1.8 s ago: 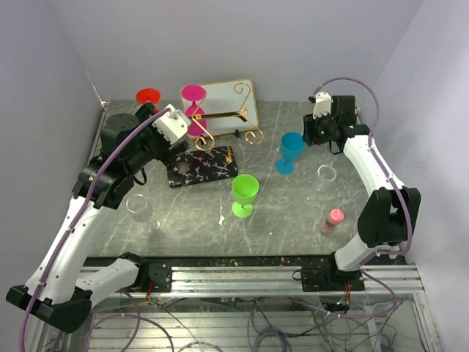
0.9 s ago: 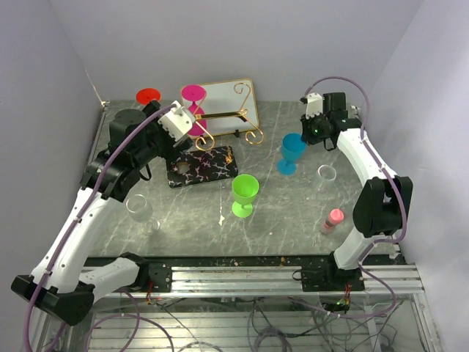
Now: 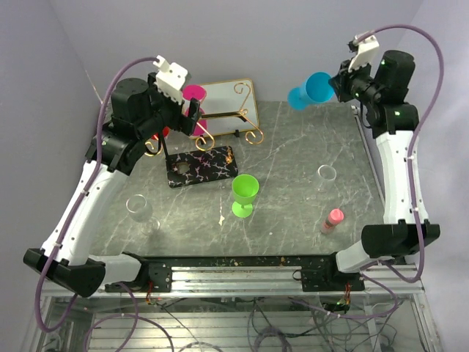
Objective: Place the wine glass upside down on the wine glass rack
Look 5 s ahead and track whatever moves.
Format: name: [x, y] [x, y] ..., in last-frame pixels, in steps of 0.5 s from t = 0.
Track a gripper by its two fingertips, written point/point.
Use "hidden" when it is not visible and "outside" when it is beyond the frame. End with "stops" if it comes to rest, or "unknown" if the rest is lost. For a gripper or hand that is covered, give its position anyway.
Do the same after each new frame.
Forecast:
blue wine glass: [313, 89] [292, 74] [276, 79] [271, 81] [273, 82] [262, 82] [220, 79] [193, 122] [164, 160] [134, 165] [122, 155]
robot's left gripper: [177, 96]/[201, 112] [205, 85]/[225, 93] [230, 90]/[246, 94] [240, 92]/[244, 93] [241, 90]/[241, 90] [229, 85]/[229, 85] [181, 72]/[181, 72] [151, 96]/[151, 96] [136, 130]/[136, 130] [102, 137]/[102, 137] [100, 129]/[100, 129]
robot's right gripper: [330, 80]/[331, 80] [314, 62]/[315, 61] [299, 66]/[299, 65] [292, 67]/[292, 67] [292, 69]/[294, 67] [289, 80]/[305, 64] [302, 87]/[324, 70] [295, 118]/[313, 102] [292, 135]/[308, 117] [292, 138]/[308, 121] [291, 140]/[307, 122]

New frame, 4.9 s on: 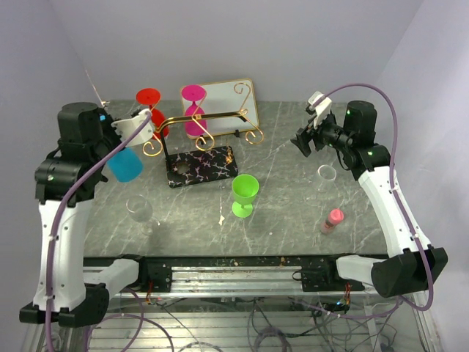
blue wine glass: [121, 155] [127, 154] [134, 154] [144, 156] [152, 158] [159, 161] [163, 166] [161, 172] [157, 175] stops
robot's left gripper: [97, 130]/[97, 130] [103, 128]/[103, 128] [119, 129]/[119, 129] [132, 132]/[132, 132] [143, 132]/[143, 132] [149, 134]/[149, 134] [154, 138]/[154, 138] [153, 143]/[153, 143] [148, 147]/[148, 147] stops
robot's right gripper: [291, 139]/[307, 122] [291, 140]/[307, 123] [289, 141]/[304, 124] [285, 145]/[302, 124] stops

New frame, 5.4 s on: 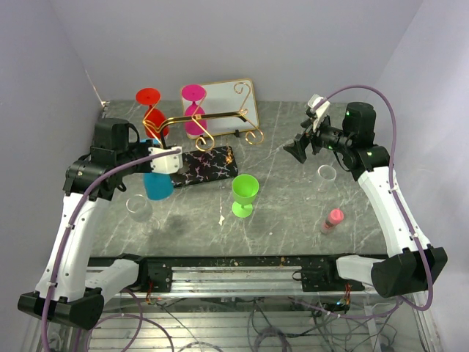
blue wine glass: [156, 174] [155, 171] [153, 164] stops
green wine glass: [245, 194] [245, 194] [245, 194] [245, 194] [245, 194] [245, 194] [245, 194] [245, 194] [245, 195] [238, 179] [241, 144]
robot's left gripper: [145, 149]/[145, 151] [144, 151]/[145, 156] [143, 152]/[144, 162] [142, 151]/[143, 171] [147, 138]/[155, 169] [145, 123]/[165, 151] [146, 119]/[166, 147] [147, 118]/[167, 144] [148, 117]/[169, 142] [148, 116]/[172, 135] [160, 115]/[182, 127]
robot's right gripper: [284, 147]/[300, 125] [284, 148]/[300, 126] [284, 148]/[300, 126] [283, 149]/[299, 127] [283, 150]/[297, 127] [269, 192]/[272, 169] [255, 208]/[252, 188] [248, 208]/[245, 193] [248, 206]/[248, 204] [243, 192]/[243, 191] [254, 159]/[254, 157]

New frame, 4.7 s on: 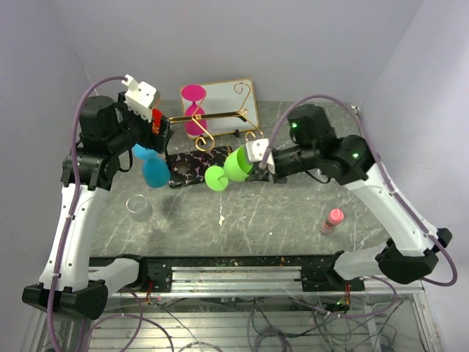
green wine glass: [233, 167] [246, 125] [238, 109] [230, 109] [229, 109] [227, 110] [219, 107] [225, 143] [202, 173] [193, 167] [191, 158]
robot's left gripper: [149, 115]/[174, 130] [171, 114]/[190, 122] [196, 118]/[205, 115] [203, 118]/[209, 117] [206, 119]/[206, 119] [202, 118]/[202, 118] [186, 109]/[186, 109] [192, 121]/[192, 121] [185, 144]/[185, 144] [180, 143]/[180, 143] [181, 133]/[181, 133]
robot's right gripper: [245, 179]/[245, 178] [255, 142]/[255, 140] [245, 124]/[246, 123] [237, 122]/[237, 120] [235, 123]/[236, 121] [235, 131]/[239, 118] [247, 137]/[259, 104] [273, 123]/[294, 98] [296, 129]/[318, 110] [296, 143]/[315, 126] [300, 141]/[320, 125]

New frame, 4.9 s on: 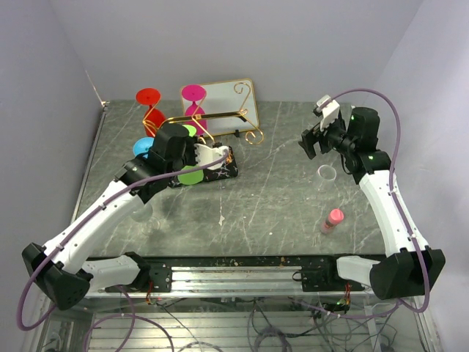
green wine glass: [190, 159] [194, 151] [201, 150] [207, 153] [211, 158] [212, 164] [211, 166] stops
robot's left gripper: [181, 136]/[181, 136] [186, 127]/[186, 127] [192, 128]/[192, 128] [200, 131]/[200, 131] [204, 134]/[204, 134] [206, 140]/[206, 140] [205, 142]/[205, 142] [204, 142]/[204, 142] stops

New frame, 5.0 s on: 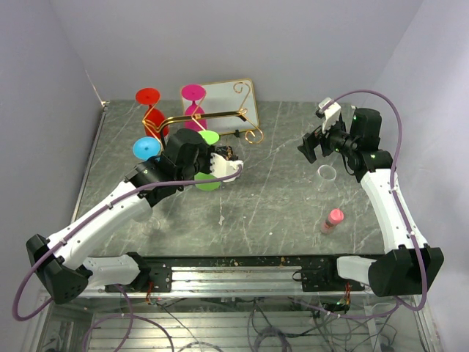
robot's left gripper: [202, 140]/[202, 140] [196, 135]/[196, 135] [197, 137]/[197, 137] [197, 141]/[197, 144] [197, 138]/[197, 145] [195, 137]/[194, 146] [191, 136]/[190, 154] [185, 129]/[189, 156] [162, 119]/[180, 146] [96, 136]/[128, 154] [109, 185]/[133, 199]

